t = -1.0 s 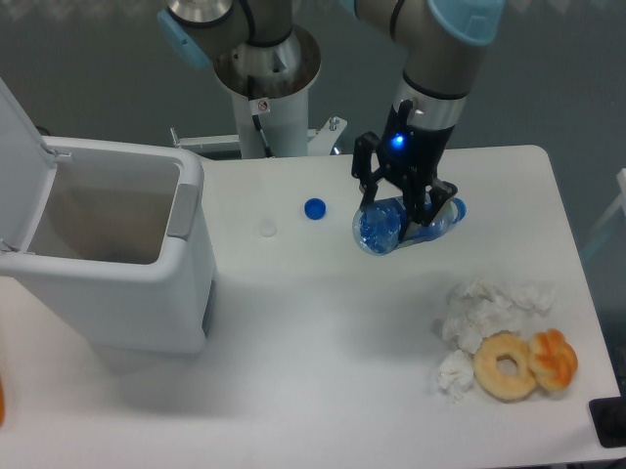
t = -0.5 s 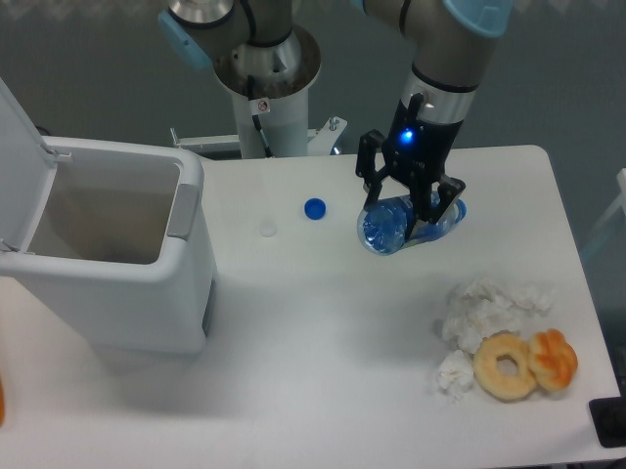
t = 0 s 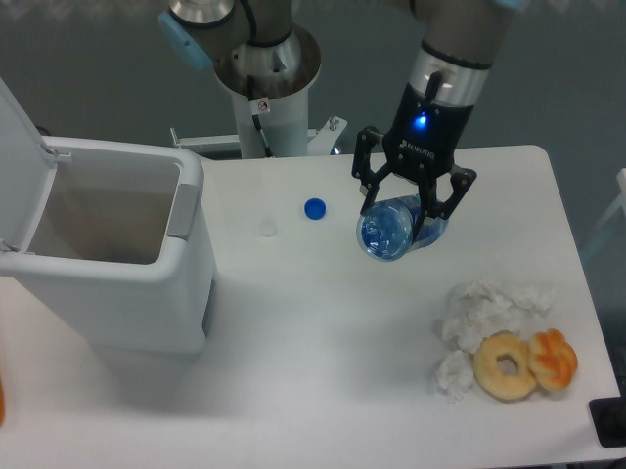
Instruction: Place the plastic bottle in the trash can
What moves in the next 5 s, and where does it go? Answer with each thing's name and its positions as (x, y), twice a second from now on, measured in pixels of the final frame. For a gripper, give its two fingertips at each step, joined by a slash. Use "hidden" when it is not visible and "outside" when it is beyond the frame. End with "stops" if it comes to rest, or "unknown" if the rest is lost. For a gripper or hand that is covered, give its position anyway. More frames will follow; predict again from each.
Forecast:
blue plastic bottle: (401, 227) (362, 207) (301, 146) (228, 88) (172, 81) (129, 86) (112, 106) (99, 127) (85, 147) (76, 164) (78, 171)
gripper: (410, 237)/(369, 216) (379, 216)/(331, 196) (321, 147)/(268, 123) (238, 64)/(180, 30) (181, 70)/(127, 32) (133, 73)/(83, 29) (126, 102)/(79, 57) (101, 130)/(58, 84) (91, 157)/(51, 111) (87, 169)/(49, 125) (91, 176)/(54, 133)

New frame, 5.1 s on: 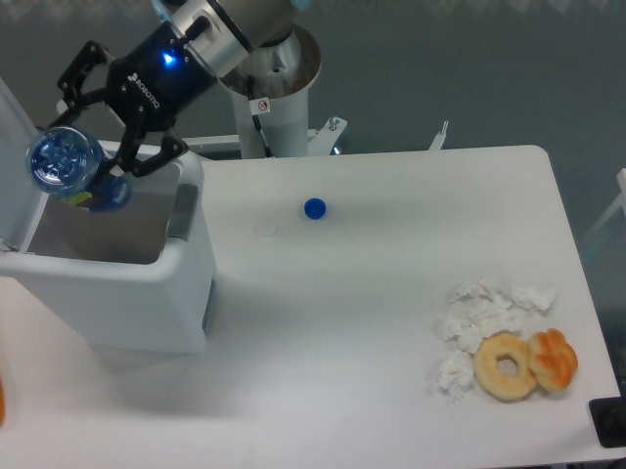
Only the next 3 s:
blue plastic bottle: (78, 172) (80, 179) (78, 189) (78, 191) (78, 239) (95, 242) (100, 239)
gripper: (92, 177)/(55, 133) (94, 185)/(59, 142) (91, 199)/(57, 157) (92, 202)/(57, 159) (100, 202)/(52, 143) (150, 187)/(92, 127) (315, 208)/(250, 181)

